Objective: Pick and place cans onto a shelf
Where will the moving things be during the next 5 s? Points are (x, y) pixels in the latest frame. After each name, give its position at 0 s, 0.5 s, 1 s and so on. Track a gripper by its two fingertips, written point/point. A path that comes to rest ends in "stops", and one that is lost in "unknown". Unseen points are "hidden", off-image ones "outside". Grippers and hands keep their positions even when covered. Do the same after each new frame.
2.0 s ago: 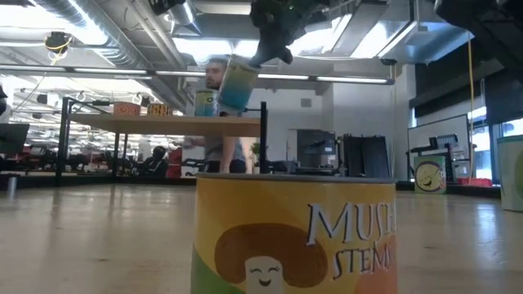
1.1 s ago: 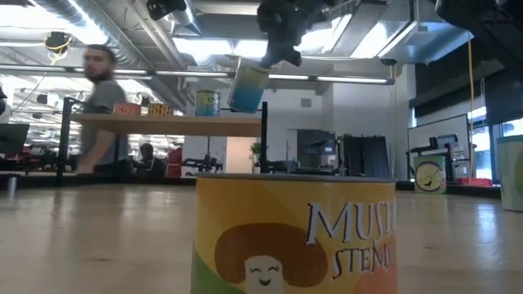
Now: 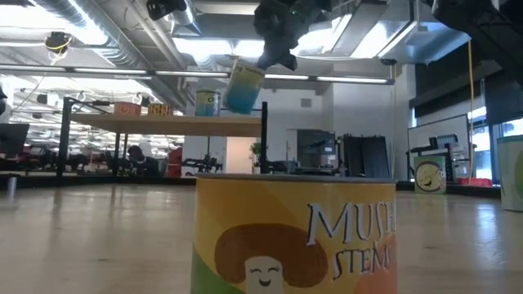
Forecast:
blue and yellow cherries can: (244, 87) (245, 89) (246, 90) (248, 91) (247, 90) (244, 90) (237, 104) (233, 159) (235, 171) stops
robot's left gripper: (185, 8)/(185, 8) (185, 8)/(185, 8) (185, 8)/(185, 8) (185, 8)/(185, 8) (189, 21)/(189, 21) (194, 20)/(194, 20) (208, 47)/(208, 47) (194, 25)/(194, 25) (189, 22)/(189, 22) (181, 25)/(181, 25) (165, 15)/(165, 15)
robot's right gripper: (257, 68)/(257, 68) (256, 68)/(256, 68) (259, 72)/(259, 72) (259, 71)/(259, 72) (258, 70)/(258, 71) (256, 69)/(257, 70) (250, 65)/(251, 67) (252, 63)/(253, 65) (279, 71)/(279, 71) (302, 103)/(302, 103) (277, 122)/(274, 123)

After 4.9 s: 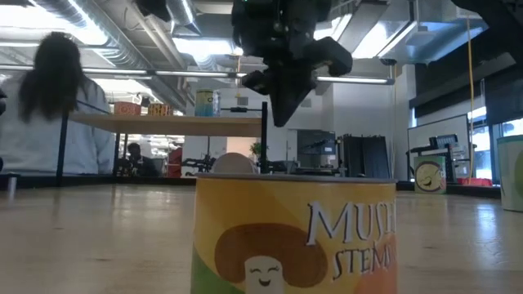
robot's left gripper: (169, 19)/(169, 19) (138, 4)/(138, 4) outside stops
robot's right gripper: (281, 125)/(279, 125) (220, 102)/(220, 105) (237, 138)/(238, 134) (235, 140)/(237, 136) (235, 159)/(238, 154) (235, 157)/(238, 152) (229, 153)/(233, 148) (222, 152)/(228, 148) (223, 161)/(228, 155) (226, 162)/(228, 160) (211, 140)/(211, 140)

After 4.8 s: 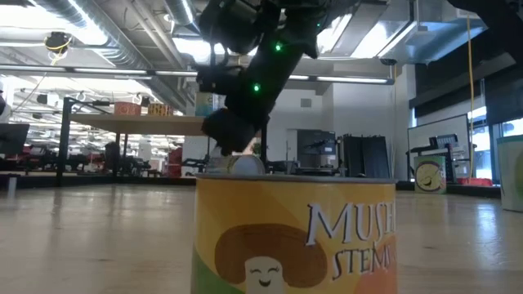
blue and yellow cherries can: (235, 173) (237, 173) (241, 173) (246, 173) (246, 173) (246, 173) (246, 173) (244, 173) (242, 174) (229, 174) (208, 173)
robot's right gripper: (224, 154)/(226, 153) (230, 126)/(230, 126) (264, 147)/(263, 145) (265, 155)/(263, 150) (260, 151)/(258, 146) (262, 155)/(260, 149) (262, 156)/(261, 150) (261, 162)/(259, 157) (265, 169)/(263, 162) (264, 168)/(264, 162) (230, 145)/(232, 142)

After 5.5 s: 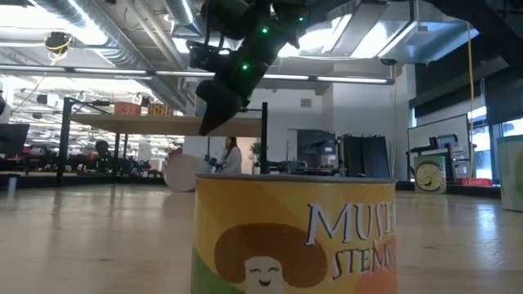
blue and yellow cherries can: (187, 172) (174, 172) (161, 172) (150, 172) (133, 171) (108, 170) (82, 170) (82, 170) (92, 170) (100, 170) (93, 170)
robot's left gripper: (116, 5)/(116, 5) (113, 89)/(113, 89) (103, 88)/(103, 88) (98, 74)/(98, 74) (98, 74)/(98, 74) (89, 81)/(89, 81) (72, 121)/(72, 121) (75, 120)/(76, 120) (89, 120)/(89, 120) (96, 130)/(98, 130) (96, 140)/(99, 139)
robot's right gripper: (202, 134)/(206, 131) (199, 133)/(203, 131) (166, 123)/(170, 120) (147, 149)/(153, 143) (140, 149)/(147, 143) (143, 144)/(150, 138) (146, 85)/(153, 80) (166, 42)/(171, 40) (206, 9)/(211, 9) outside outside

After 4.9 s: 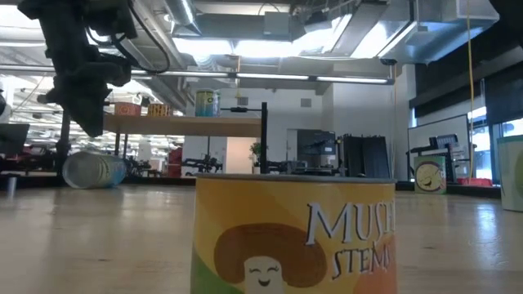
robot's left gripper: (97, 137)/(100, 136) (89, 148)/(97, 148) (96, 148)/(104, 147) (84, 156)/(92, 155) (94, 160)/(102, 159) (99, 160)/(107, 158) (99, 166)/(107, 165) (100, 167)/(107, 166) (96, 170)/(103, 169) (99, 169)/(100, 169) (100, 174)/(100, 174)

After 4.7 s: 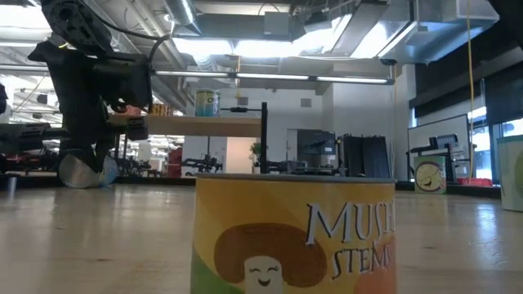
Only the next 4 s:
blue and yellow cherries can: (88, 169) (102, 167) (115, 166) (128, 164) (57, 127) (0, 103) (0, 126) (0, 155) (0, 158)
robot's left gripper: (99, 169)/(99, 169) (109, 174)/(109, 174) (120, 170)/(120, 170) (106, 159)/(106, 159) (32, 114)/(32, 114) outside outside outside outside

